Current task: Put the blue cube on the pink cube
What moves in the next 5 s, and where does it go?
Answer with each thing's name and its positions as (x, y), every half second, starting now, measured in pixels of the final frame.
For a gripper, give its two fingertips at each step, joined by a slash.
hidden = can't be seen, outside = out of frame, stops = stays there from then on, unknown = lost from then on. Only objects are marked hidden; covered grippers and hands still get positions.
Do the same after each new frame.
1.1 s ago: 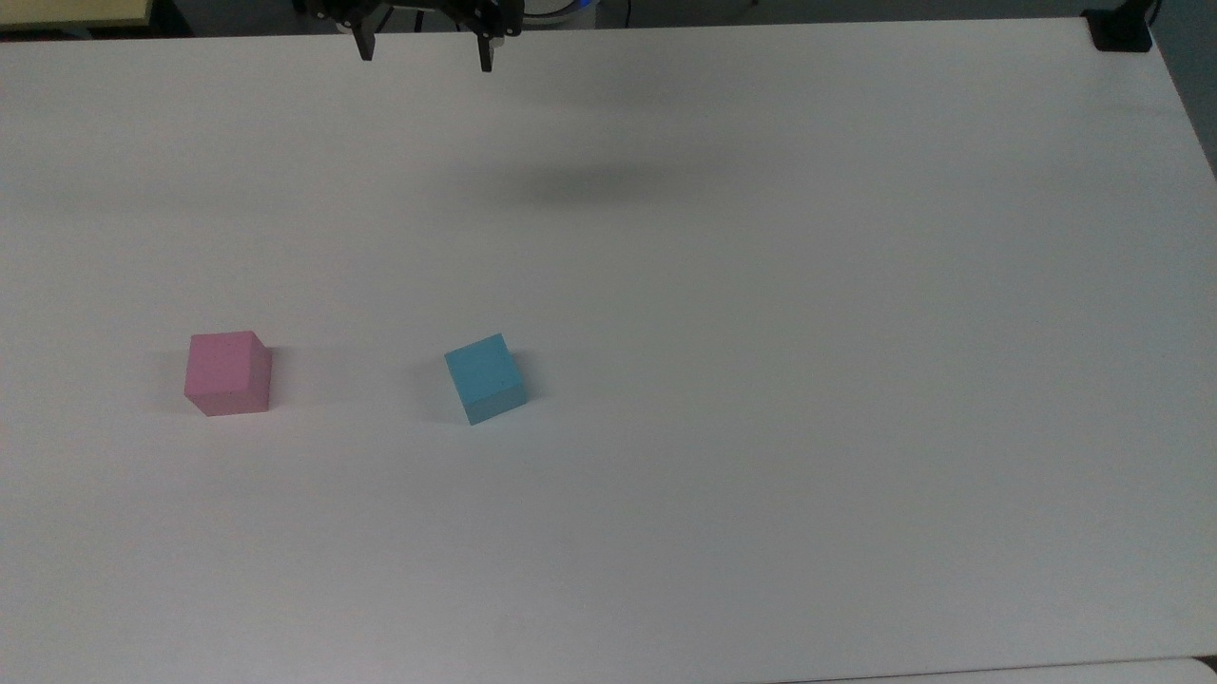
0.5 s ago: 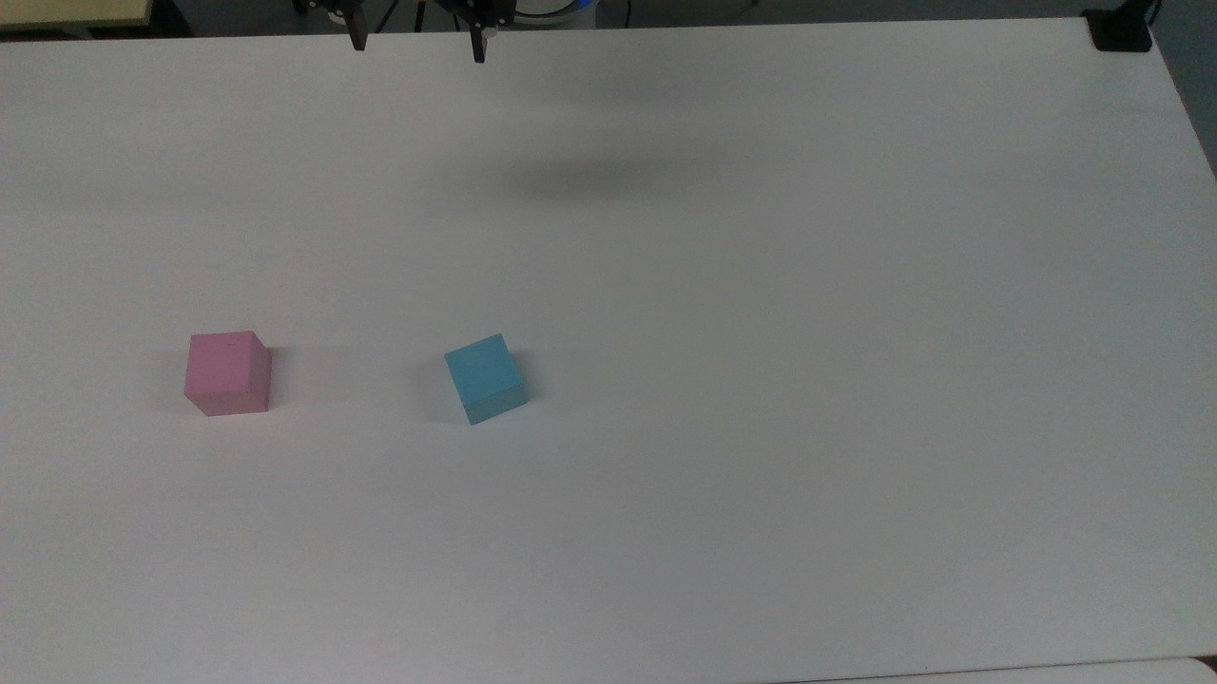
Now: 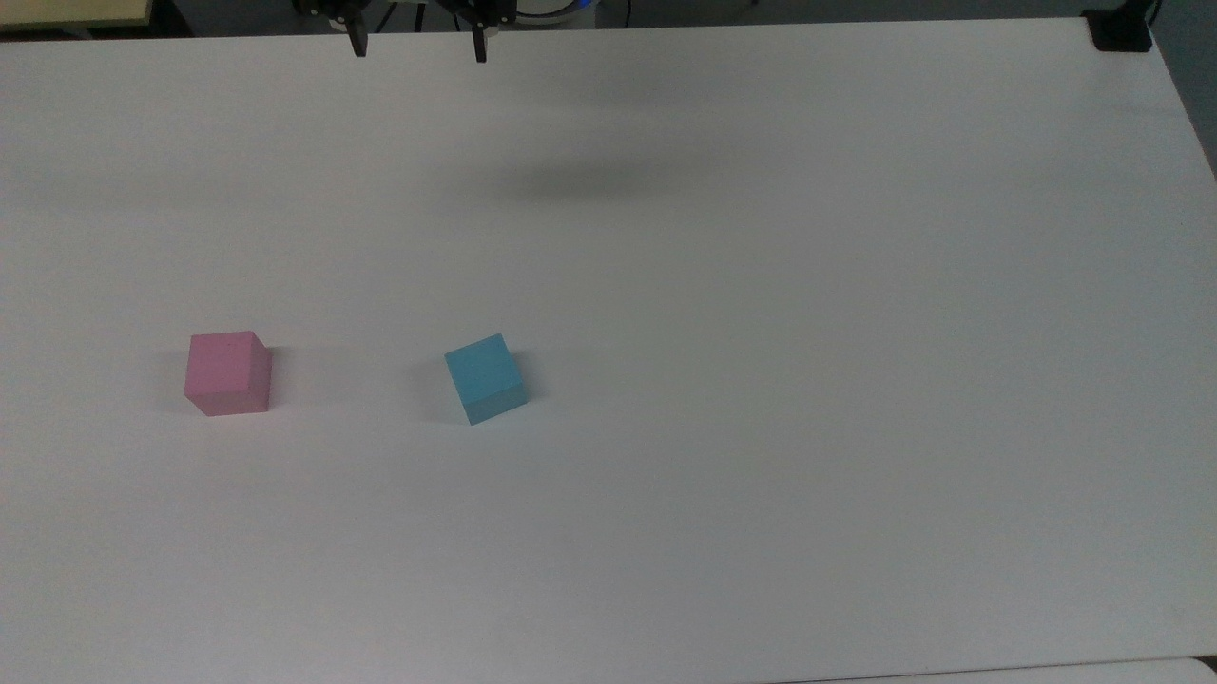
blue cube: (487, 378) (487, 378) (487, 378) (488, 379) (491, 382) (491, 382) (467, 389) (298, 333) (209, 336) (205, 353) (205, 353)
gripper: (365, 49)/(474, 53) (376, 203)/(480, 192) (424, 349)/(513, 336) (456, 378)/(534, 364) (451, 380)/(531, 365) (442, 380)/(528, 365) (439, 396)/(497, 391) (274, 336)/(337, 342) (188, 340)/(248, 350) (162, 351)/(252, 367) (158, 289)/(260, 306)

